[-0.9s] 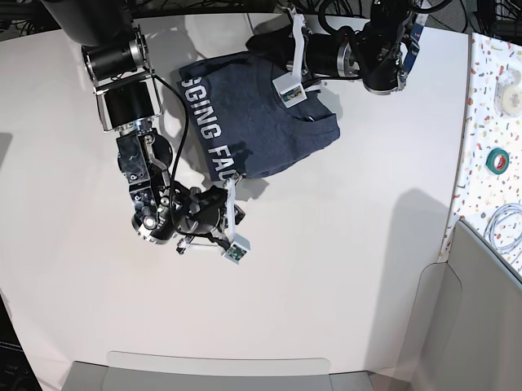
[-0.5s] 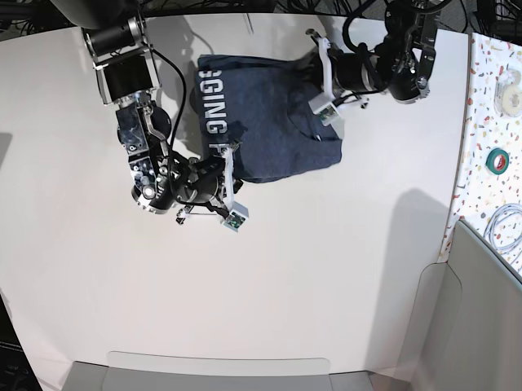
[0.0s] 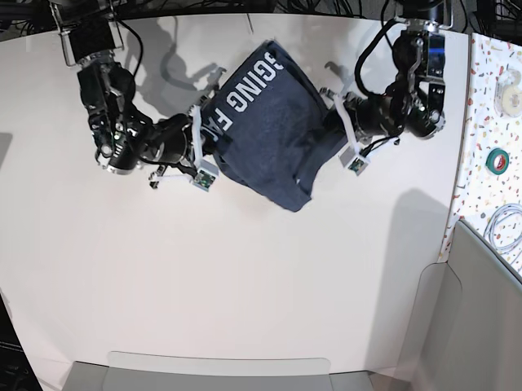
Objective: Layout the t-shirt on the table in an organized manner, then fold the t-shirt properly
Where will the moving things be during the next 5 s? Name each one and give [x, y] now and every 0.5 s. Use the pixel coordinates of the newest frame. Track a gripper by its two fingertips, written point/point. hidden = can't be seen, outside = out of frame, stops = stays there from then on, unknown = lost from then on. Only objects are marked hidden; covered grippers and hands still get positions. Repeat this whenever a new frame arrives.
navy t-shirt with white lettering: [272, 126] [261, 132] [257, 134] [255, 135] [221, 136] [112, 135] [37, 120] [22, 115] [19, 113] stops
robot's left gripper: [324, 122]/[324, 122] [301, 150]/[301, 150] [338, 189]/[338, 189] [374, 160]/[374, 160] [375, 146]/[375, 146] [373, 141]/[373, 141] [369, 138]/[369, 138] [363, 139]/[363, 139] [349, 138]/[349, 138] [344, 140]/[344, 140] [361, 189]/[361, 189]
robot's right gripper: [211, 139]/[210, 140] [213, 122]/[213, 122] [168, 183]/[168, 183] [264, 139]/[264, 139] [226, 123]/[226, 124] [101, 128]/[100, 128] [22, 112]/[22, 112] [6, 105]/[6, 105] [2, 103]/[2, 103] outside [70, 216]/[69, 216]

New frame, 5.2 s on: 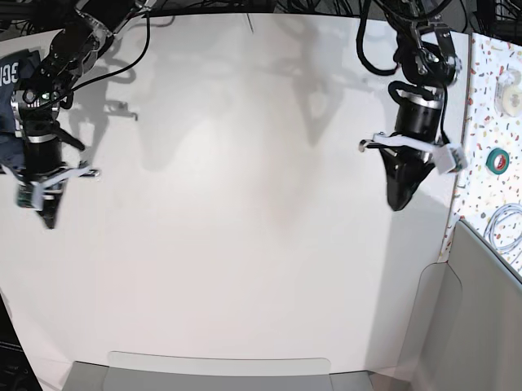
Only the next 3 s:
robot's left gripper: [393, 207]/[393, 208] [441, 181]/[440, 181] [442, 111]/[440, 111] [426, 41]/[425, 41] outside outside outside
robot's right gripper: [55, 218]/[55, 218] [34, 205]/[34, 205] [55, 103]/[54, 103] [88, 37]/[88, 37] outside outside [206, 8]/[206, 8]

